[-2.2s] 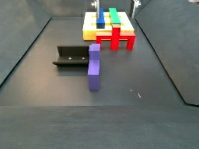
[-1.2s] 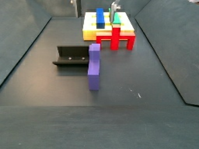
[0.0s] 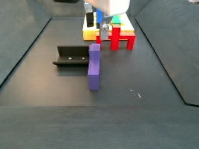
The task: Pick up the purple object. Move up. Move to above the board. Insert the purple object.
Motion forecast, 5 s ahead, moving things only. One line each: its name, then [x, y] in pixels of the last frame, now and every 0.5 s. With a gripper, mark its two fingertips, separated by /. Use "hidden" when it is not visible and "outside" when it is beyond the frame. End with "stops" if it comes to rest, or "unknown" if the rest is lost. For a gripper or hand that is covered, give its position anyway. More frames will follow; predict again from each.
purple three-legged block: [94, 67] [94, 67] [94, 67] [94, 67] [94, 64] [94, 64] [94, 64] [97, 48] [98, 23] [99, 3] hidden
gripper: [90, 26]/[102, 38] [91, 35]/[93, 48] [94, 43]/[93, 58] [95, 48]/[93, 62] [95, 49]/[94, 56] [95, 49]/[94, 55] [95, 49]/[94, 55] [96, 36]/[95, 42] outside outside outside

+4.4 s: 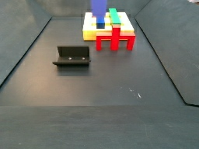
purple three-legged block: [99, 3] hidden hidden hidden hidden hidden hidden [108, 2] [107, 2] [107, 3] [107, 7]
gripper: outside outside outside outside outside outside outside outside outside outside [103, 1]/[110, 0]

